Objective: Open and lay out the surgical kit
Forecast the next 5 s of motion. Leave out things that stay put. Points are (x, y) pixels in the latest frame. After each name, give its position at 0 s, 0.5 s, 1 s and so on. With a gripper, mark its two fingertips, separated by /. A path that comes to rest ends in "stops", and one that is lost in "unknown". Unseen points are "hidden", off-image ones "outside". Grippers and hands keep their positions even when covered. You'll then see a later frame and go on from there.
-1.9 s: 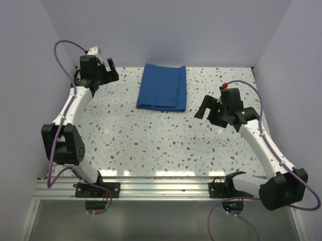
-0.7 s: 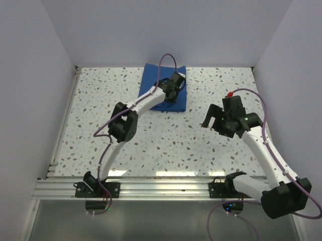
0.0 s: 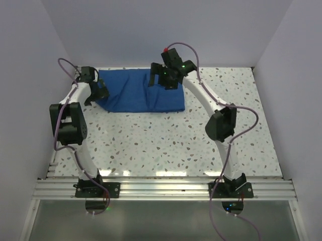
blue surgical drape: (140, 91) (140, 90) (140, 90) (153, 98) (160, 104) stops
robot's left gripper: (92, 103)/(106, 97) (96, 110)/(109, 103) (103, 107)/(103, 107) (102, 108)/(102, 108) (89, 121)/(103, 114) (88, 117)/(103, 110) (100, 115)/(116, 110) (102, 120)/(117, 116) stops
robot's right gripper: (150, 86)/(166, 88) (142, 105)/(156, 106) (155, 105)/(155, 105) (218, 104)/(218, 104) (233, 121)/(247, 128) (215, 104)/(229, 110) (191, 92)/(205, 95) (182, 92)/(196, 92) (179, 96)/(191, 94) (191, 93)/(191, 93) (214, 85)/(229, 86)

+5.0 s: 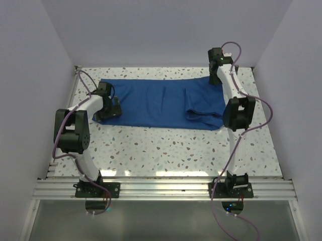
blue surgical drape: (160, 103) (160, 104) (160, 104) (160, 104) (160, 112) (158, 129) (157, 131) (157, 132) (157, 132) (159, 132) (164, 132)
steel instrument tray: hidden hidden hidden hidden hidden (163, 115) (163, 115) (163, 115) (163, 115) (165, 115) (171, 115)
steel tweezers: hidden hidden hidden hidden hidden (152, 113) (152, 113) (152, 113) (152, 113) (154, 113) (159, 113)
slim steel scalpel handle: hidden hidden hidden hidden hidden (154, 113) (154, 113) (154, 113) (154, 113) (156, 114) (161, 114)
robot's left gripper: (103, 120)/(118, 116) (103, 120)/(118, 116) (102, 116)/(118, 112) (100, 114)/(116, 109) (90, 107)/(107, 99) (84, 129)/(100, 117) (88, 151)/(104, 139) (99, 121)/(113, 111) (104, 119)/(117, 109) (105, 120)/(118, 110) (108, 119)/(121, 110)
robot's right gripper: (217, 85)/(233, 86) (195, 86)/(212, 89) (182, 102)/(195, 102) (193, 103)/(193, 103) (180, 148)/(180, 148) (203, 166)/(221, 166) (197, 156)/(217, 155) (187, 120)/(204, 119) (198, 118)/(208, 115) (216, 120)/(216, 120) (234, 120)/(250, 122)

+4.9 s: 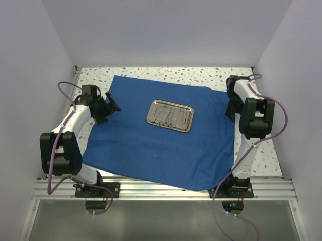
blue surgical drape: (164, 132) (164, 132) (164, 132) (164, 132) (162, 119) (160, 113) stops
steel instrument tray: (171, 115) (171, 115) (171, 115) (171, 115) (167, 102) (163, 96) stops
steel tweezers: (159, 113) (159, 113) (159, 113) (159, 113) (156, 102) (152, 96) stops
slim steel scalpel handle: (161, 114) (161, 114) (161, 114) (161, 114) (158, 102) (154, 96) stops
slim steel scalpel handle: (167, 115) (167, 115) (167, 115) (167, 115) (164, 103) (160, 96) stops
robot's left gripper: (108, 120)/(120, 110) (103, 95)/(116, 87) (101, 98)/(113, 91) (111, 95)/(111, 95) (103, 89)/(103, 89) (91, 91)/(99, 80) (114, 78)/(121, 73) (139, 91)/(143, 89) (143, 92)/(146, 91) (144, 93)/(144, 93) (145, 93)/(145, 93)
robot's right gripper: (235, 121)/(251, 123) (220, 101)/(234, 109) (221, 112)/(235, 120) (226, 112)/(226, 112) (218, 92)/(218, 92) (210, 78)/(220, 88) (192, 84)/(203, 92) (185, 86)/(189, 88) (183, 94)/(186, 96) (184, 97)/(184, 97) (185, 98)/(185, 98)

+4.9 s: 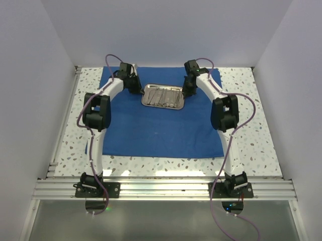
steel instrument tray: (163, 96) (162, 107) (162, 127) stops
steel tweezers: (152, 96) (150, 108) (149, 128) (150, 130) (150, 131) (150, 131) (150, 131) (149, 131) (150, 132) (144, 105) hidden
slim steel scalpel handle: (154, 96) (153, 107) (152, 127) (153, 130) stops
slim steel scalpel handle: (160, 96) (159, 107) (158, 128) stops
robot's left gripper: (145, 93)/(145, 93) (141, 105)/(141, 105) (139, 124)/(139, 124) (137, 126)/(145, 124) (144, 116)/(148, 116) (145, 133)/(149, 134) (147, 134)/(152, 134) (149, 133)/(149, 133) (151, 131)/(151, 131) (150, 110)/(150, 110) (135, 85)/(135, 85)
robot's right gripper: (184, 97)/(184, 97) (184, 105)/(184, 105) (186, 126)/(186, 126) (182, 124)/(195, 125) (188, 112)/(203, 112) (195, 124)/(211, 124) (200, 129)/(216, 129) (201, 132)/(217, 133) (200, 132)/(216, 133) (201, 134)/(216, 135) (204, 136)/(220, 138)

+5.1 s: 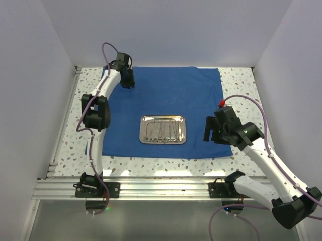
slim steel scalpel handle: (153, 130) (153, 130) (153, 130) (154, 129) (154, 128) (153, 128) (152, 125) (143, 98) (137, 92) (133, 92) hidden
robot's left gripper: (131, 88)/(134, 87) (128, 95)/(141, 95) (148, 128)/(158, 129) (155, 118)/(162, 118) (157, 114)/(163, 114) (155, 119)/(159, 119) (157, 119)/(157, 119) (148, 87)/(148, 87) (138, 83)/(138, 83) (128, 80)/(140, 79) (155, 108)/(164, 109)
robot's right gripper: (205, 137)/(221, 139) (204, 139)/(220, 141) (205, 140)/(221, 142) (209, 145)/(225, 147) (209, 145)/(225, 147) (209, 145)/(225, 147) (209, 145)/(225, 147) (208, 145)/(225, 147) (207, 145)/(224, 148) (206, 144)/(222, 147) (205, 145)/(221, 147)

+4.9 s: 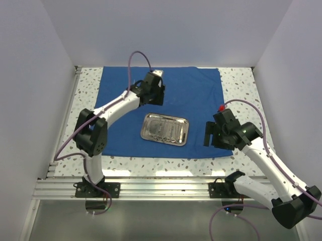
slim steel scalpel handle: (159, 129) (159, 129) (159, 128) (159, 128) (151, 106) (142, 94) hidden (139, 92) stops
robot's left gripper: (150, 100)/(160, 101) (156, 115)/(164, 116) (158, 118)/(164, 119) (162, 118)/(162, 118) (156, 98)/(156, 98) (138, 77)/(141, 77) (138, 87)/(151, 88) (156, 117)/(166, 119) (164, 120)/(170, 121) (164, 119)/(166, 119) (168, 120)/(168, 120)
robot's right gripper: (205, 144)/(220, 146) (208, 152)/(224, 154) (212, 153)/(228, 155) (212, 152)/(228, 155) (212, 152)/(228, 155) (209, 150)/(226, 153) (205, 144)/(221, 148) (205, 143)/(220, 147) (207, 146)/(223, 150) (209, 149)/(225, 152) (209, 149)/(225, 152)

